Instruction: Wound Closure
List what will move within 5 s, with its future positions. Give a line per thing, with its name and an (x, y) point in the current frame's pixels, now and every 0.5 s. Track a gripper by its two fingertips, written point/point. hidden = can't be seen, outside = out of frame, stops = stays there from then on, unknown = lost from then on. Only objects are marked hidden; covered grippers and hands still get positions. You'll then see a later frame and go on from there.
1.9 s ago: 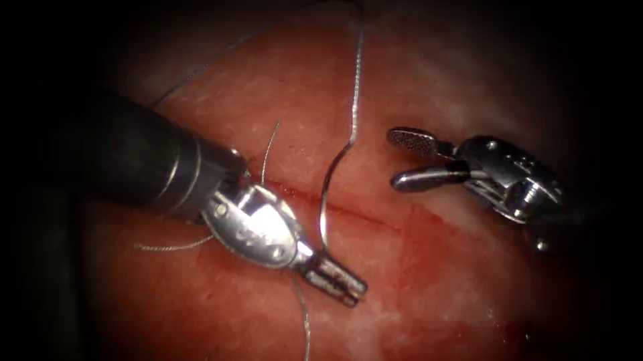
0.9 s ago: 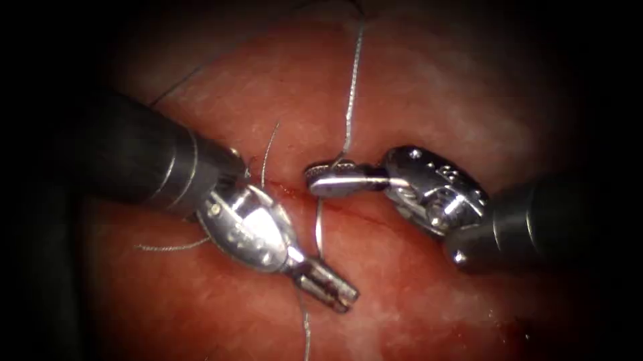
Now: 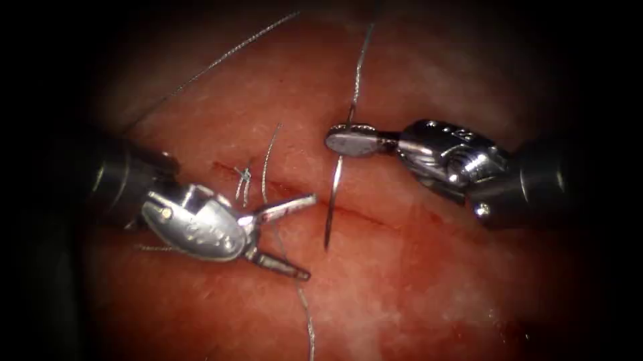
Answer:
curved suture needle: (339, 174) (328, 177) (318, 179) (311, 180) (311, 180) (312, 179) (315, 179) (331, 185) (323, 164) (313, 149) (305, 137)
long braided suture thread: (271, 28) (264, 32) (256, 35) (251, 36) (243, 31) (241, 31) (249, 37) (247, 35) (226, 27) (213, 32) (202, 40)
left gripper: (315, 199)/(309, 277) (318, 212)/(314, 267) (320, 226)/(318, 257) (321, 236)/(320, 254) (325, 236)/(324, 254) (327, 237)/(325, 256) (328, 240)/(326, 258) (300, 190)/(301, 295) (289, 199)/(294, 252) (287, 216)/(292, 250) (285, 230)/(290, 263)
right gripper: (327, 131)/(325, 141) (315, 135)/(312, 153) (304, 139)/(298, 165) (293, 144)/(284, 173) (299, 137)/(288, 161) (297, 134)/(285, 156) (291, 141)/(287, 152) (307, 137)/(305, 148) (303, 109)/(300, 123) (291, 98)/(288, 111) (279, 92)/(276, 105)

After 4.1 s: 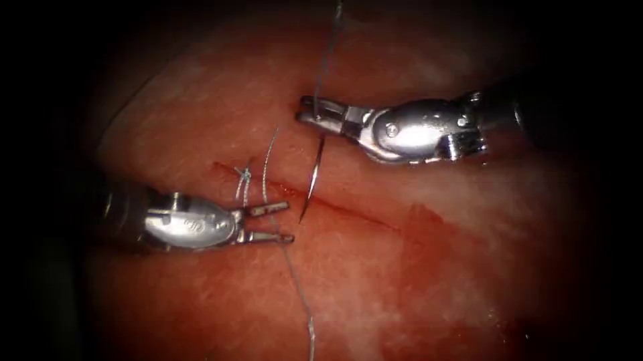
curved suture needle: (320, 158) (312, 147) (304, 135) (301, 130) (298, 130) (288, 144) (278, 174) (277, 197) (283, 190) (293, 167) (300, 150)
long braided suture thread: (221, 25) (211, 33) (200, 42) (194, 53) (188, 67) (180, 101) (173, 161) (172, 208) (182, 185) (197, 126) (209, 77)
knotted suture offcut: (283, 248) (279, 251) (275, 254) (273, 253) (273, 251) (273, 252) (273, 254) (273, 255) (269, 253) (265, 249) (262, 249)
left gripper: (288, 205)/(293, 239) (287, 219)/(292, 252) (285, 233)/(290, 266) (285, 242)/(289, 276) (285, 243)/(289, 278) (285, 244)/(289, 279) (281, 243)/(285, 277) (278, 243)/(282, 276) (278, 233)/(284, 266) (277, 214)/(286, 249) (276, 202)/(288, 238)
right gripper: (300, 102)/(297, 116) (289, 96)/(286, 110) (277, 91)/(274, 104) (272, 90)/(270, 103) (272, 96)/(270, 108) (267, 115)/(265, 127) (257, 151)/(255, 162) (256, 180)/(254, 191) (264, 171)/(262, 183) (275, 145)/(273, 157) (285, 122)/(281, 137)

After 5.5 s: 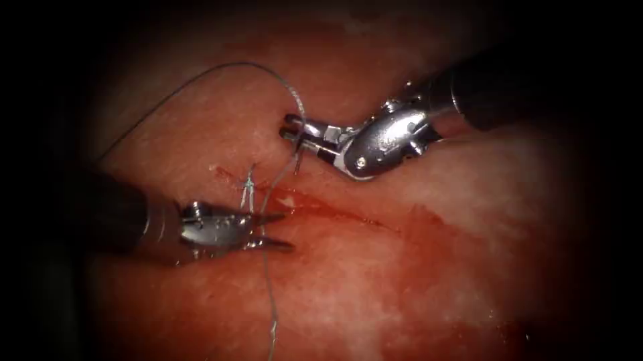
curved suture needle: (300, 150) (303, 146) (298, 162) (293, 178) (287, 194) (286, 194) (285, 194) (285, 198) (285, 209) (288, 190) (289, 190)
long braided suture thread: (209, 71) (226, 40) (230, 41) (235, 41) (239, 42) (236, 43) (234, 44) (220, 62) (224, 75) (227, 72) (229, 68)
knotted suture offcut: (264, 251) (263, 261) (262, 262) (260, 263) (258, 265) (259, 263) (260, 261) (259, 260) (259, 262) (260, 254) (259, 248)
left gripper: (284, 217)/(293, 248) (282, 217)/(291, 248) (279, 216)/(288, 248) (276, 216)/(285, 248) (273, 216)/(281, 248) (273, 215)/(280, 246) (272, 215)/(279, 244) (271, 215)/(278, 244) (274, 217)/(279, 250) (290, 226)/(288, 263) (305, 223)/(306, 238)
right gripper: (285, 117)/(280, 131) (289, 107)/(283, 122) (283, 121)/(278, 134) (277, 134)/(273, 146) (271, 147)/(267, 157) (278, 137)/(264, 158) (285, 126)/(261, 158) (268, 140)/(264, 151) (278, 155)/(269, 170) (319, 134)/(298, 164) (318, 137)/(296, 166)

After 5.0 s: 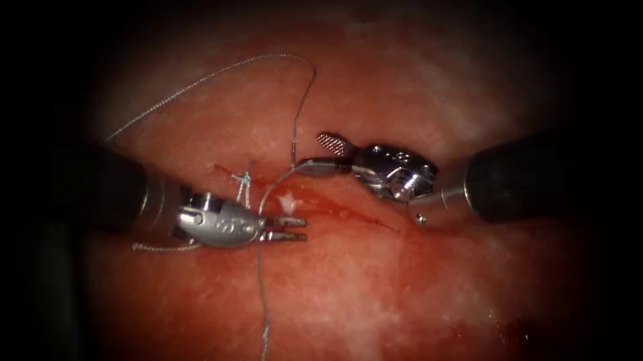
curved suture needle: (289, 190) (288, 214) (288, 228) (297, 182) (306, 191) (315, 194) (324, 196) (334, 197) (333, 199) (333, 200) (334, 193)
long braided suture thread: (229, 68) (229, 68) (221, 94) (231, 114) (238, 113) (242, 113) (245, 113) (248, 113) (247, 113) (247, 112) (240, 113)
knotted suture offcut: (259, 248) (254, 247) (254, 241) (254, 240) (255, 241) (255, 240) (255, 240) (254, 240) (254, 240) (257, 244) (290, 301)
left gripper: (305, 223)/(306, 238) (297, 249)/(296, 264) (295, 267)/(293, 285) (312, 230)/(312, 248) (322, 239)/(322, 257) (308, 231)/(314, 272) (288, 219)/(302, 288) (268, 207)/(290, 304) (251, 203)/(280, 268) (266, 231)/(272, 245) (294, 299)/(294, 305)
right gripper: (318, 137)/(296, 166) (318, 140)/(296, 170) (318, 142)/(298, 174) (328, 164)/(313, 188) (312, 166)/(301, 187) (310, 168)/(301, 184) (311, 169)/(305, 181) (312, 170)/(309, 178) (309, 171)/(306, 179) (308, 172)/(305, 180) (309, 166)/(306, 174)

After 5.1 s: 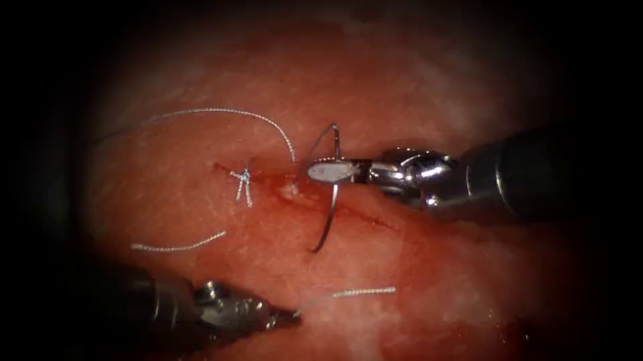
curved suture needle: (335, 192) (330, 186) (335, 192) (335, 192) (333, 189) (330, 185) (325, 184) (323, 176) (321, 151) (316, 162) (297, 175)
knotted suture offcut: (298, 315) (201, 236) (222, 233) (234, 249) (240, 256) (241, 257) (241, 256) (240, 257) (249, 272) (281, 314) hidden
left gripper: (300, 315)/(300, 321) (370, 341)/(367, 360) (280, 286)/(286, 360) (245, 204)/(247, 230) (254, 185)/(254, 190) (286, 200)/(285, 205) (290, 191)/(289, 195) (290, 190)/(288, 194) (290, 205)/(287, 208) (286, 225)/(283, 228) (270, 241)/(267, 245)
right gripper: (309, 164)/(306, 172) (304, 158)/(301, 165) (310, 158)/(307, 167) (310, 157)/(307, 167) (309, 153)/(306, 163) (306, 148)/(303, 157) (302, 147)/(299, 157) (301, 136)/(298, 146) (304, 109)/(300, 119) (304, 110)/(299, 122) (279, 123)/(274, 135)

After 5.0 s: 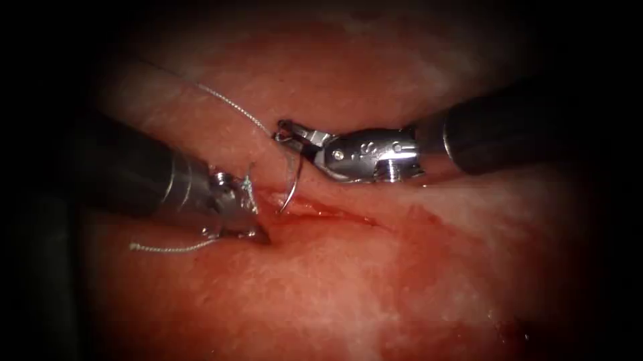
curved suture needle: (297, 175) (299, 176) (302, 176) (300, 181) (298, 179) (293, 177) (287, 179) (286, 176) stops
long braided suture thread: (231, 104) (228, 103) (221, 107) (211, 126) (207, 129) (220, 111) (237, 93) (240, 91) (242, 91) stops
left gripper: (270, 241)/(267, 245) (268, 248)/(265, 252) (265, 256)/(262, 260) (263, 259)/(260, 263) (264, 259)/(261, 263) (265, 258)/(262, 262) (266, 252)/(263, 257) (267, 244)/(265, 249) (265, 244)/(263, 249) stops
right gripper: (279, 123)/(274, 135) (280, 122)/(273, 137) (279, 120)/(272, 135) (274, 126)/(267, 141) (274, 127)/(267, 142) (271, 125)/(264, 139) stops

